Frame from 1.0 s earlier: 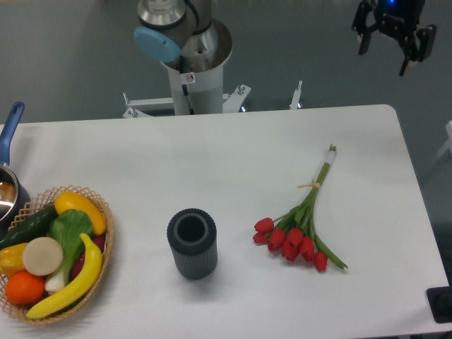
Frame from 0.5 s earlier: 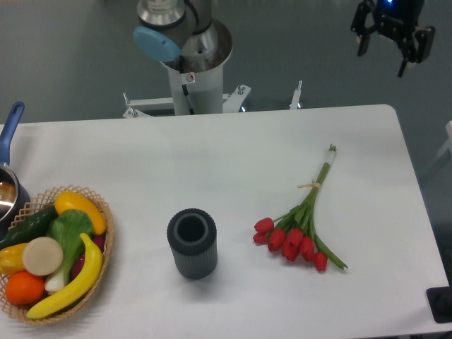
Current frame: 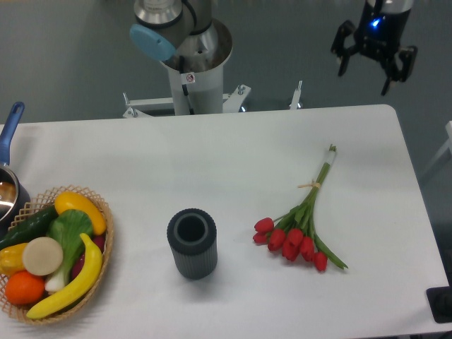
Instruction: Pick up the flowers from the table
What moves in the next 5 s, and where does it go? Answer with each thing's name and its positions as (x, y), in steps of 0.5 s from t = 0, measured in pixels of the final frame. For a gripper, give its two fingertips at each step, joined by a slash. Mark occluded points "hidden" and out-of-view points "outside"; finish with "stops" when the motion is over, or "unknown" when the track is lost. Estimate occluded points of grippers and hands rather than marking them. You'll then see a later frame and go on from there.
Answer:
gripper: (381, 90)/(342, 73) (362, 131)/(321, 117) (339, 168)/(303, 151) (336, 189)/(300, 173) (334, 202)/(299, 185) (330, 215)/(296, 198) (323, 221)/(290, 203) (323, 223)/(291, 205) (316, 225)/(289, 211) (310, 223)/(294, 214) (314, 222)/(300, 215)

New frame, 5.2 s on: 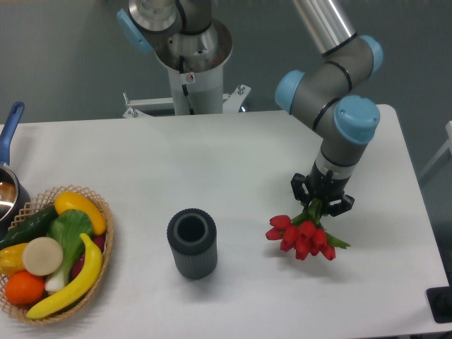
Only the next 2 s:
bunch of red tulips: (309, 219) (315, 206) (334, 188) (352, 171) (362, 162)
gripper: (320, 217)/(305, 210) (324, 207)/(307, 201) (342, 188)/(322, 183) (362, 174)/(341, 169) (363, 172)/(342, 168)

